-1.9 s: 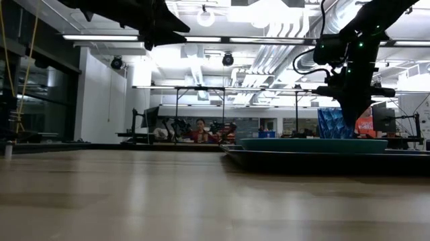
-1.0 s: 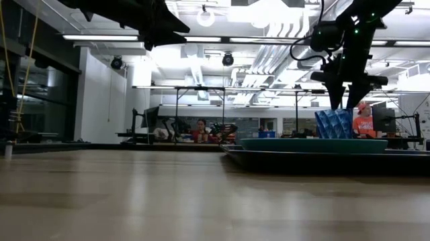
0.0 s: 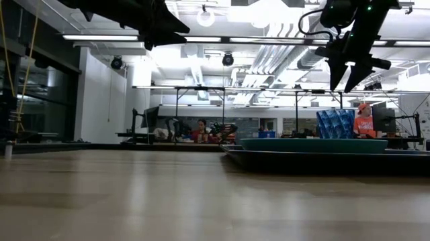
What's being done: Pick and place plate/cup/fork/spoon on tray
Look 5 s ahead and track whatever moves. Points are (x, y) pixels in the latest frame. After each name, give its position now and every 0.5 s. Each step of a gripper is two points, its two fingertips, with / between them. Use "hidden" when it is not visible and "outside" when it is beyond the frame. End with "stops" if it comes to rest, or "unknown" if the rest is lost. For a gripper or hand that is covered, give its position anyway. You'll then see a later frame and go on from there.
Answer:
robot's left gripper: (186, 40)/(189, 32) (186, 41)/(189, 32) (187, 39)/(188, 31) (188, 27)/(186, 17) (185, 22)/(183, 15) (157, 34)/(157, 34) (144, 40)/(144, 40) (142, 50)/(142, 50) (130, 61)/(130, 61) (124, 62)/(124, 62) (124, 62)/(124, 62)
robot's right gripper: (333, 90)/(346, 92) (320, 84)/(331, 88) (288, 42)/(289, 53) (289, 37)/(289, 48) (297, 44)/(296, 54) (312, 45)/(312, 46) (333, 14)/(333, 14) (348, 28)/(348, 28) (348, 29)/(348, 29) (359, 34)/(359, 34) (365, 16)/(365, 16)

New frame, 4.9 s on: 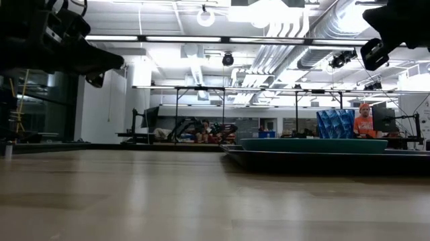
robot's left gripper: (124, 62)/(124, 62) (124, 62)/(124, 62) (122, 58)/(122, 58) (116, 50)/(116, 50) (114, 75)/(114, 75) (109, 60)/(109, 60) stops
robot's right gripper: (363, 17)/(363, 17) (367, 22)/(367, 22) (361, 37)/(361, 37) (345, 53)/(345, 53) stops

